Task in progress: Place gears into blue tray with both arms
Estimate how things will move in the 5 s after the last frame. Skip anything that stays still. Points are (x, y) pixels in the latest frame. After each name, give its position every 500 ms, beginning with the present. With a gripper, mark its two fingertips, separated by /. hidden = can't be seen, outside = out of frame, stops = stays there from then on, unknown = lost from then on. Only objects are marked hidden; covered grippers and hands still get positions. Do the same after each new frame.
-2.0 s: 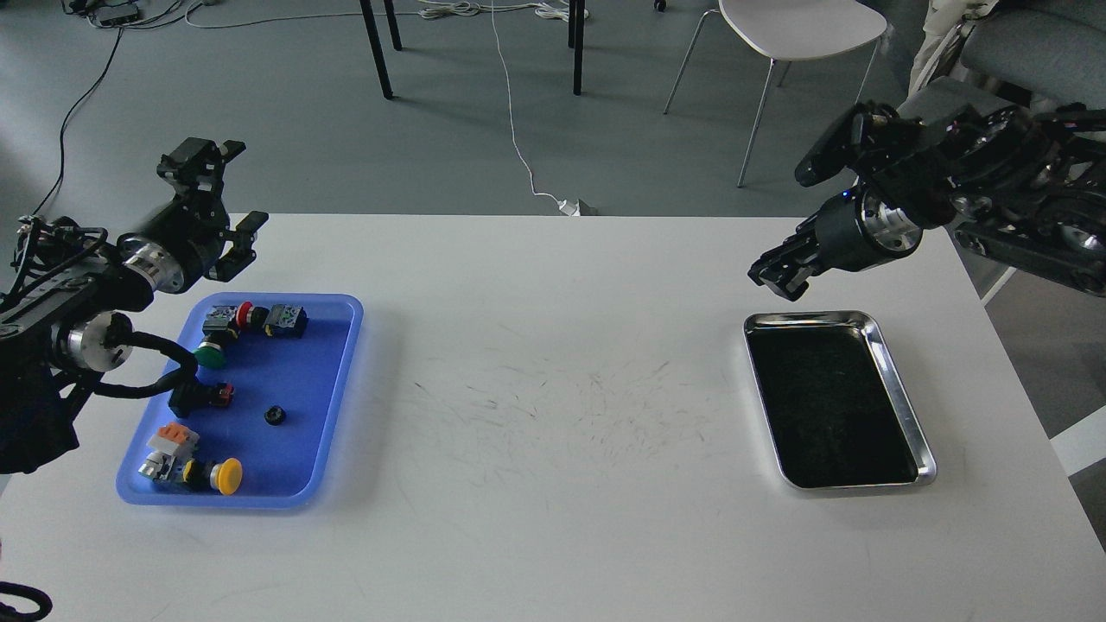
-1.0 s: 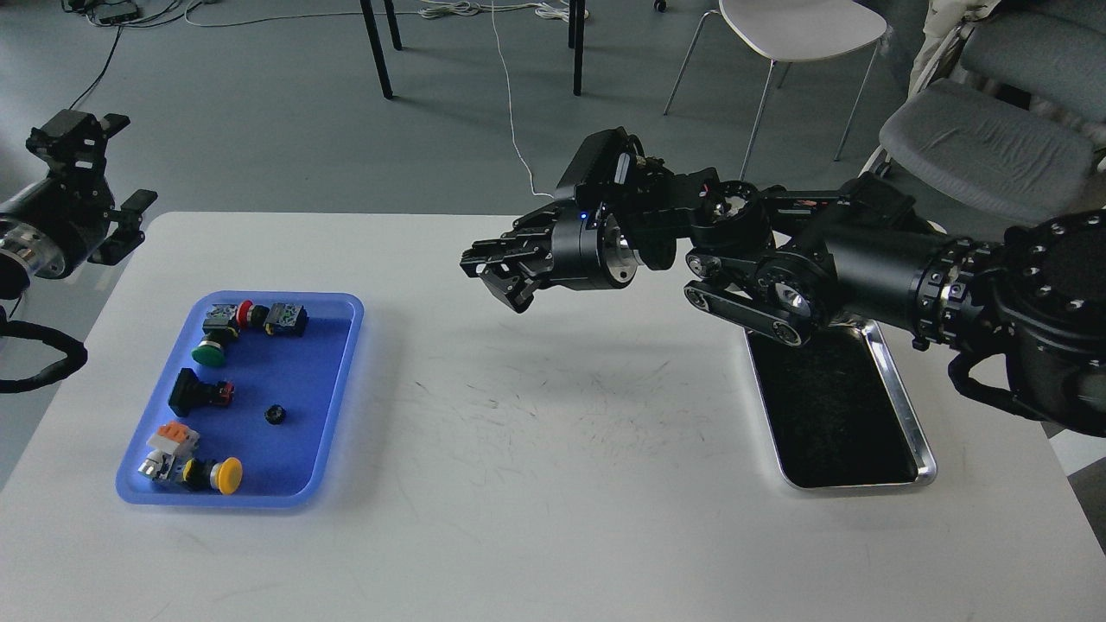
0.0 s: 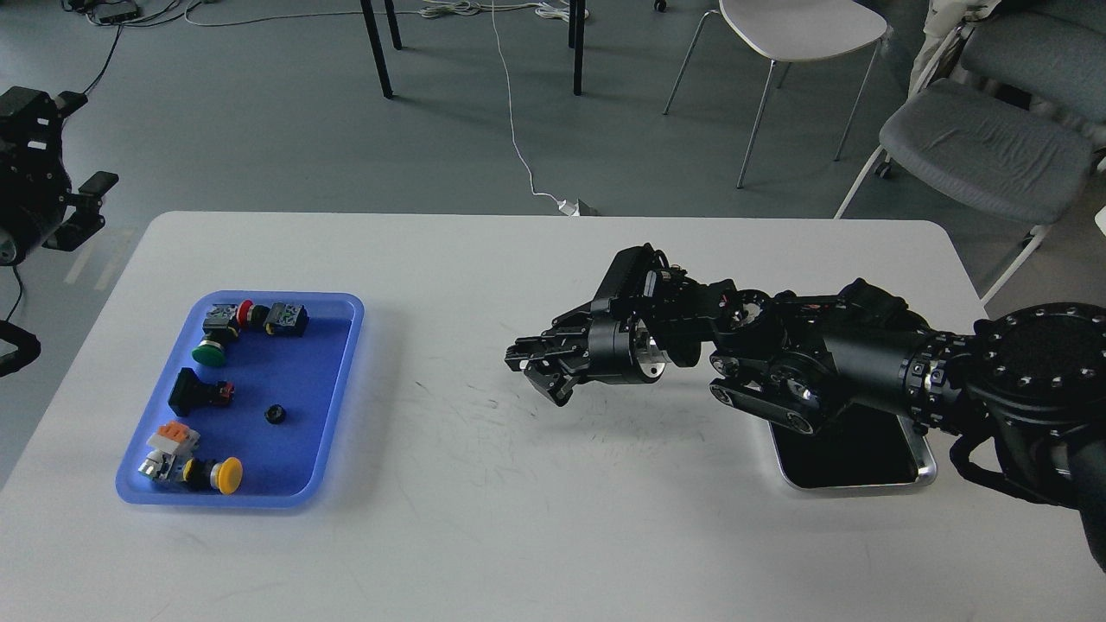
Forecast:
robot's left gripper: (65, 100)/(100, 173) (49, 95)/(84, 170) (32, 90)/(69, 166) (24, 87)/(61, 163) (36, 93)/(72, 169) outside/(44, 124) (120, 91)/(125, 152) (289, 127)/(254, 145) (418, 250)/(378, 229) (494, 370)/(458, 330) (541, 411)/(510, 364)
robot's right gripper: (515, 362)/(516, 361) (528, 403)/(529, 402) (543, 407)/(544, 405) (538, 426)/(554, 394) (521, 299)/(559, 276) (559, 75)/(593, 109) outside/(791, 55) (894, 30)/(872, 95) (991, 47)/(950, 113) (1000, 110)/(957, 172) (1015, 131)/(966, 191)

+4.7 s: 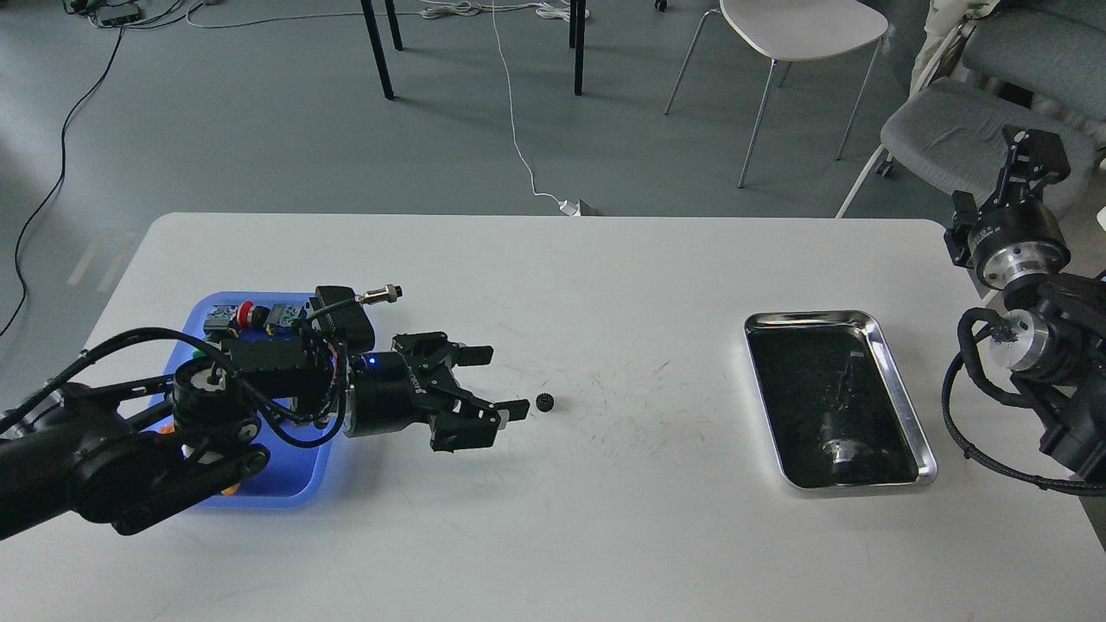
small black gear: (544, 403) (544, 403) (544, 403) (544, 403) (544, 403) (544, 403) (544, 403) (532, 385) (501, 350) (374, 323) hidden
robot's left gripper: (521, 404)/(488, 357) (562, 412)/(534, 365) (583, 433)/(559, 381) (588, 425)/(568, 375) (573, 422)/(559, 380) (561, 419)/(552, 391) (558, 411)/(552, 395) (555, 413)/(552, 402) (517, 359)/(514, 347) (379, 312)/(374, 302) (315, 348)/(310, 338)
robot's right gripper: (1008, 126)/(960, 186) (1017, 132)/(968, 191) (1035, 134)/(981, 192) (1040, 137)/(986, 195) (1035, 139)/(981, 197) (1033, 140)/(980, 198) (1032, 142)/(980, 200) (1031, 143)/(979, 201) (1029, 150)/(978, 208) stops

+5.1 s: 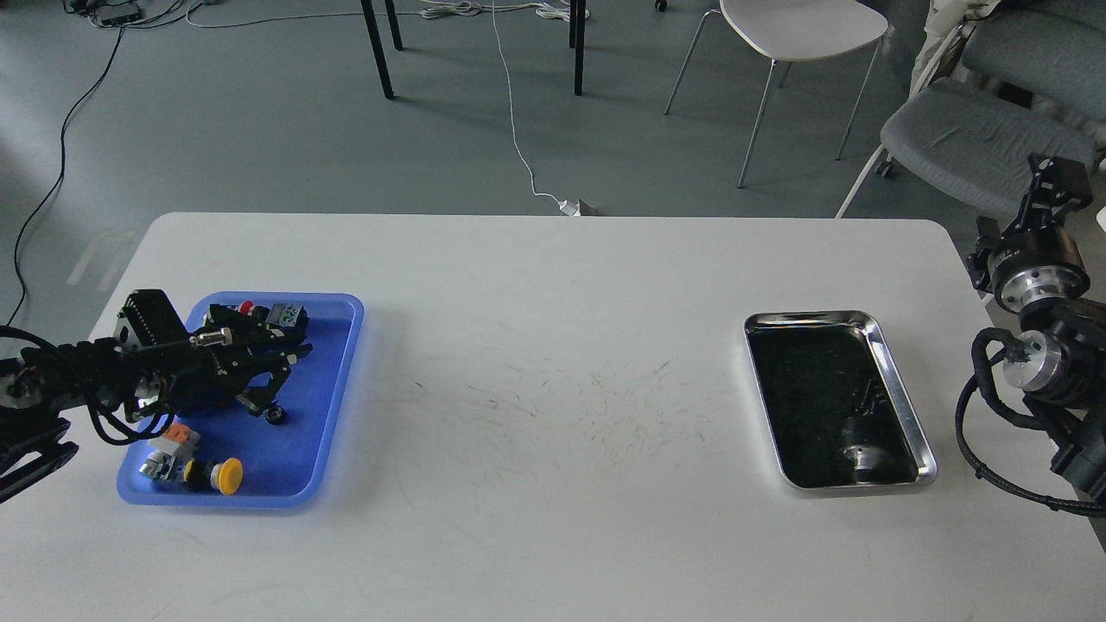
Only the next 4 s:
robot's left gripper: (310, 351)/(304, 342) (311, 368)/(298, 348) (294, 314)/(272, 290) (258, 221)/(204, 203) (164, 91)/(137, 134) (149, 34)/(162, 100) (141, 23)/(168, 94) (144, 34)/(188, 108) (151, 27)/(215, 100)
robot's right gripper: (1034, 156)/(985, 213) (1032, 159)/(983, 216) (1022, 165)/(977, 223) (1009, 167)/(966, 225) (1001, 170)/(961, 229) (978, 155)/(936, 215) (965, 143)/(919, 204) (973, 120)/(914, 180) (972, 118)/(907, 177)

